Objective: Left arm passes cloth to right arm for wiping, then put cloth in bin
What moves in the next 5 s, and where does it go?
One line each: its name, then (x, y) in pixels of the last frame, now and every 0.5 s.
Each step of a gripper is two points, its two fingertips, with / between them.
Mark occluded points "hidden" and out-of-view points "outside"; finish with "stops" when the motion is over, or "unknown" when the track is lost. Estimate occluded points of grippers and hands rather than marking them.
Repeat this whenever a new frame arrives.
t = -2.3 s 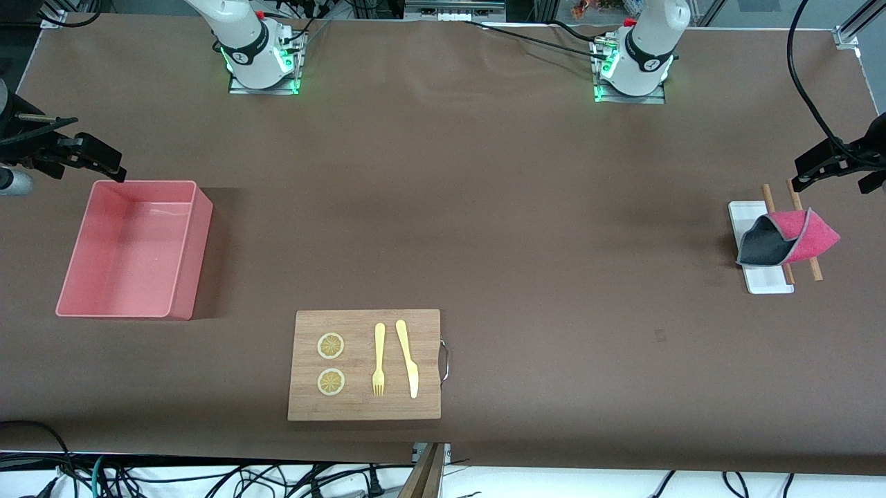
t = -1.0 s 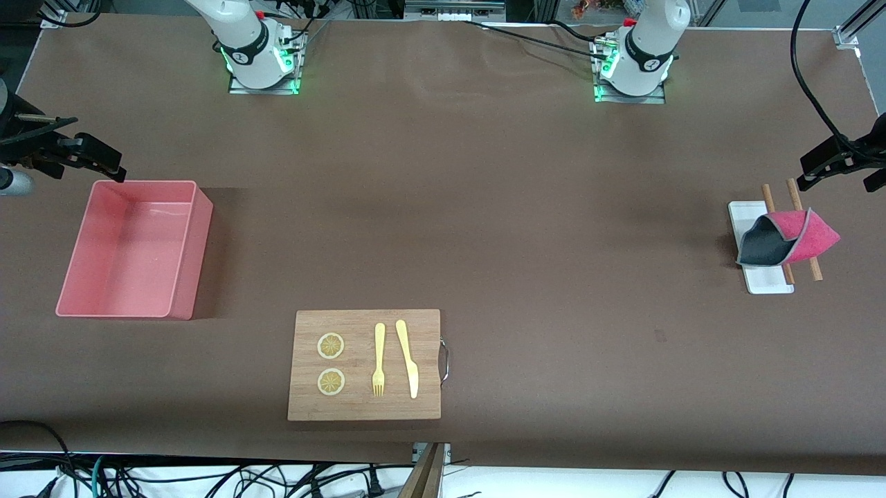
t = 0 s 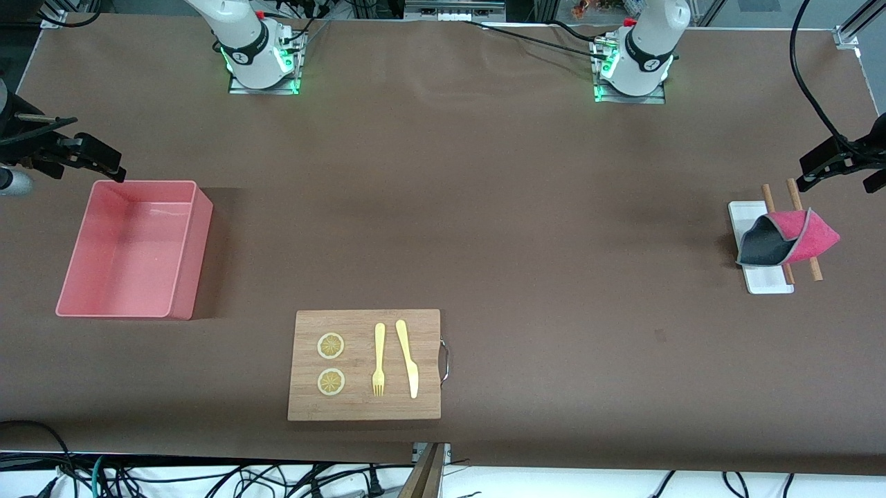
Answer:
robot's left gripper: (801, 186)/(863, 187) (802, 187)/(864, 187) (805, 205)/(862, 204) (803, 229)/(848, 229) (801, 237)/(841, 238) (796, 239)/(834, 240) (796, 239)/(823, 240) (801, 240)/(816, 241) (806, 242)/(817, 242) (819, 245)/(820, 245) (823, 248)/(823, 248)
robot's right gripper: (64, 174)/(121, 177) (63, 174)/(120, 178) (63, 174)/(120, 178) (62, 174)/(119, 178) (62, 174)/(119, 178) (62, 174)/(119, 178) (62, 174)/(119, 178) (62, 174)/(119, 178) (63, 175)/(120, 178) (65, 177)/(122, 180) (82, 192)/(136, 195)

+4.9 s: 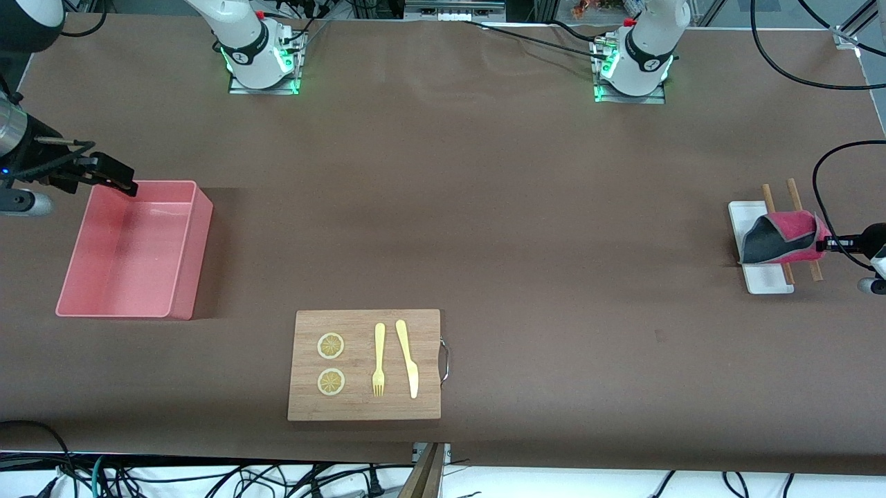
pink and grey cloth: (785, 237) (788, 250) (752, 276) (663, 285) (545, 277) (427, 270) (385, 264) (384, 263) (381, 265) stops
robot's left gripper: (820, 246)/(820, 246) (828, 244)/(829, 244) (796, 247)/(797, 248) (678, 243)/(679, 243) (529, 231)/(530, 230) (411, 237)/(411, 237) (351, 237)/(352, 237) (356, 243)/(356, 242) stops
robot's right gripper: (78, 189)/(133, 192) (91, 201)/(144, 204) (138, 201)/(185, 215) (199, 213)/(234, 235) (273, 229)/(300, 258) (324, 237)/(347, 268) (348, 229)/(368, 263) (358, 239)/(365, 251) (365, 243)/(365, 243) stops

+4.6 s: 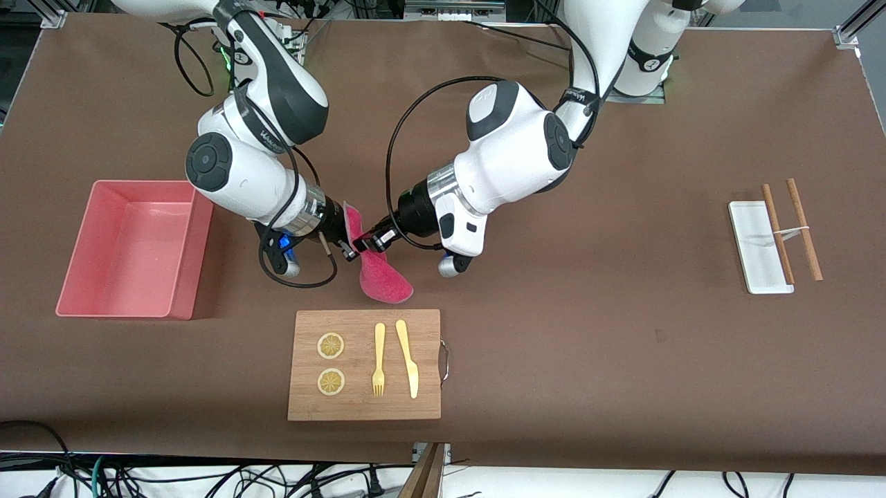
pink and grey cloth: (378, 268) (377, 260) (377, 252) (388, 235) (399, 225) (408, 219) (333, 225) (296, 228) (321, 227) (372, 241) (394, 242)
robot's left gripper: (356, 244)/(357, 243) (359, 246)/(359, 246) (367, 263)/(377, 251) (503, 297)/(525, 268) (640, 250)/(673, 240) (703, 184)/(753, 180) (707, 179)/(759, 175) (728, 186)/(782, 181) (751, 192)/(803, 184) (755, 196)/(808, 188) (757, 196)/(809, 188)
robot's right gripper: (365, 243)/(365, 243) (364, 243)/(364, 243) (363, 242)/(363, 242) (368, 224)/(368, 224) (409, 192)/(409, 192) (375, 209)/(375, 209) (286, 232)/(286, 232) (240, 242)/(240, 242) (310, 242)/(310, 242) (381, 239)/(381, 239) (415, 240)/(415, 240)

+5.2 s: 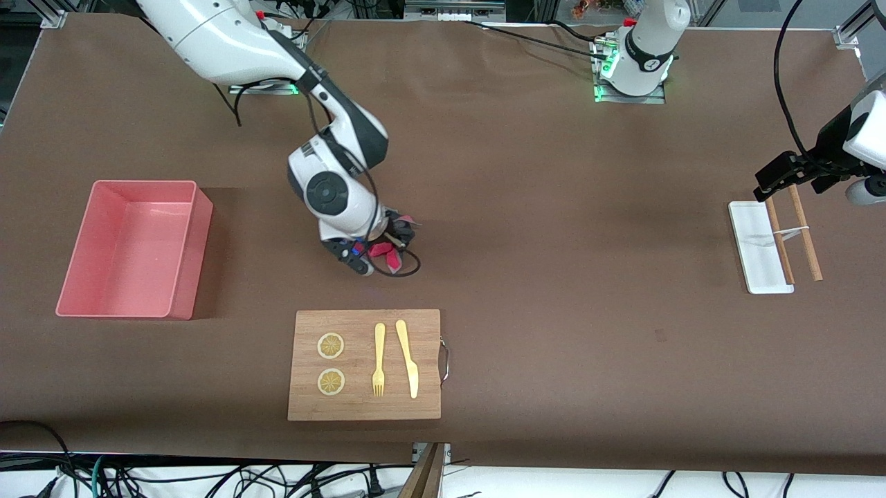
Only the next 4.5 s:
pink and grey cloth: (389, 241) (337, 240) (288, 245) (196, 208) (106, 188) (131, 226) (144, 243) (159, 236) stops
robot's right gripper: (394, 240)/(394, 240) (302, 249)/(302, 249) (243, 248)/(243, 248) (159, 188)/(159, 188) (50, 167)/(50, 167) (74, 209)/(74, 209) (111, 237)/(116, 236) (58, 228)/(98, 224) (63, 191)/(116, 193) (48, 154)/(108, 153)

